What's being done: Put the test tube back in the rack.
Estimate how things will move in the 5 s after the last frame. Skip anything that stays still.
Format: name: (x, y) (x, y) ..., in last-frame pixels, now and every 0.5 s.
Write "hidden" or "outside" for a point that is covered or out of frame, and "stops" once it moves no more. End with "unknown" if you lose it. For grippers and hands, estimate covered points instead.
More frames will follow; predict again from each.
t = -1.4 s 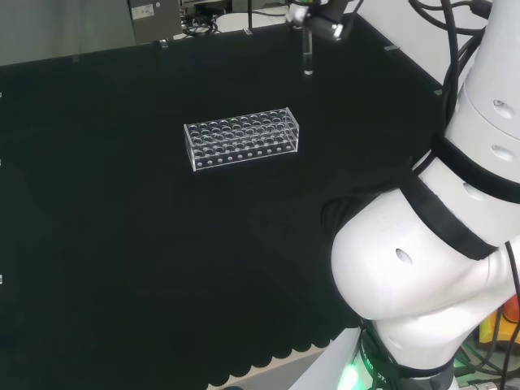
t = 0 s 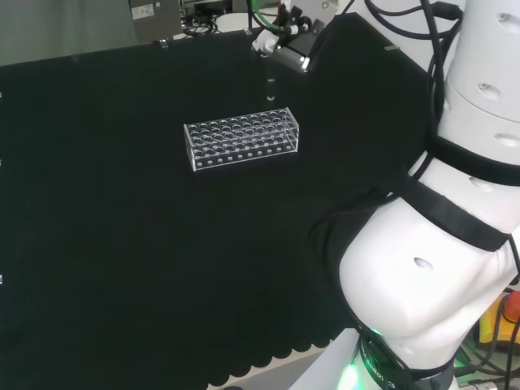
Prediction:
clear glass test tube: (270, 74) (266, 89) (264, 99) (267, 101) (269, 103) (268, 106) (269, 104) (269, 103) (269, 105) (269, 108) (269, 111)
robot's hand: (261, 50) (252, 66) (255, 78) (258, 80) (259, 85) (257, 87) (260, 81) (259, 84) (259, 84) (260, 87) (257, 91)

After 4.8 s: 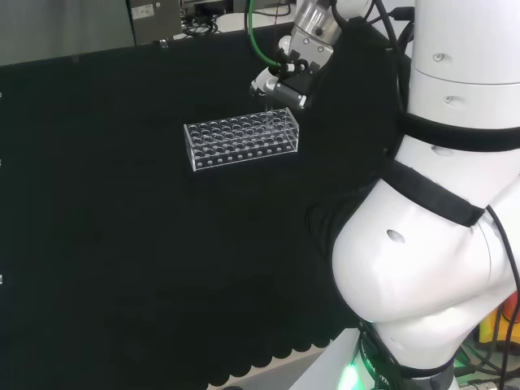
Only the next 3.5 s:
clear glass test tube: (269, 109) (269, 115) (269, 121) (267, 126) (265, 129) (264, 129) (261, 128) (260, 127)
clear acrylic test tube rack: (241, 139) (241, 139) (240, 140) (238, 141) (236, 142) (235, 142) (232, 140) (231, 140)
robot's hand: (259, 89) (257, 94) (258, 102) (255, 109) (253, 116) (253, 118) (249, 102) (251, 69)

